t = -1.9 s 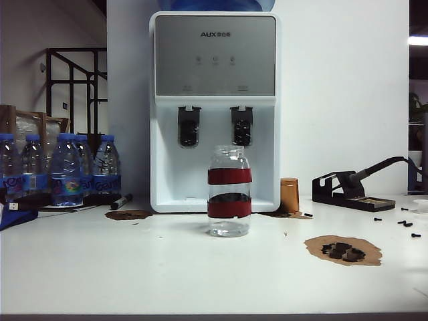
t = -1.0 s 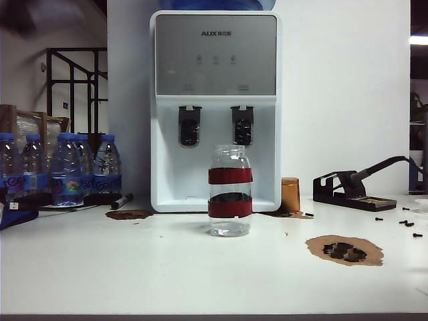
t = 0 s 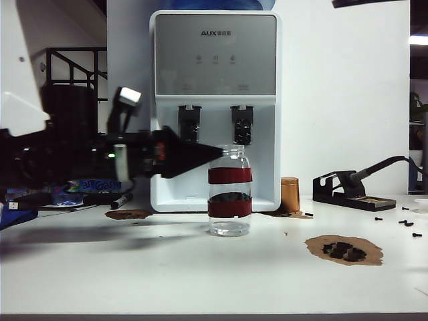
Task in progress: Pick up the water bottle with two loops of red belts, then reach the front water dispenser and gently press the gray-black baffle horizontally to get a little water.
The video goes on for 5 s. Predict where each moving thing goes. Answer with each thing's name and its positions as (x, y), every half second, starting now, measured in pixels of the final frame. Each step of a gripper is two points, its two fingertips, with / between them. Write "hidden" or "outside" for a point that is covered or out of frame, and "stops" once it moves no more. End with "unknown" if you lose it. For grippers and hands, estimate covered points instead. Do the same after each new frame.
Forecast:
clear bottle with two red bands: (229, 191) (231, 191) (203, 177) (192, 159) (188, 145) (188, 145) (186, 142) (178, 137) (180, 115) (194, 144) (195, 178)
robot's left gripper: (212, 160)/(224, 156) (234, 175)/(257, 180) (209, 181)/(231, 185) (192, 147)/(217, 146) (181, 149)/(205, 148) (180, 149)/(205, 148) (181, 146)/(205, 145) (173, 143)/(198, 141) (173, 118)/(197, 110) (201, 142)/(224, 130) (201, 181)/(228, 180)
robot's right gripper: outside/(340, 3) outside outside outside outside outside outside outside outside outside outside

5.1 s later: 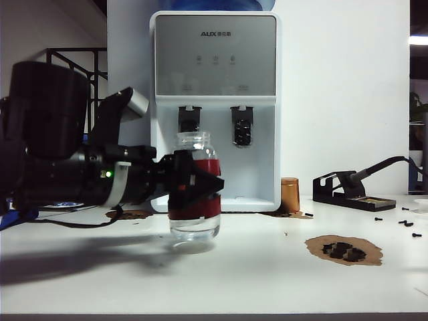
clear bottle with two red bands: (194, 187) (191, 192) (191, 196) (189, 198) (186, 198) (183, 199) (181, 200) stops
robot's left gripper: (196, 183)/(223, 183) (191, 193)/(219, 196) (189, 195)/(217, 200) (182, 198)/(216, 204) (187, 191)/(226, 199) (168, 193)/(200, 199) (154, 208)/(174, 214) (97, 191)/(110, 195) (12, 92)/(14, 92) outside outside

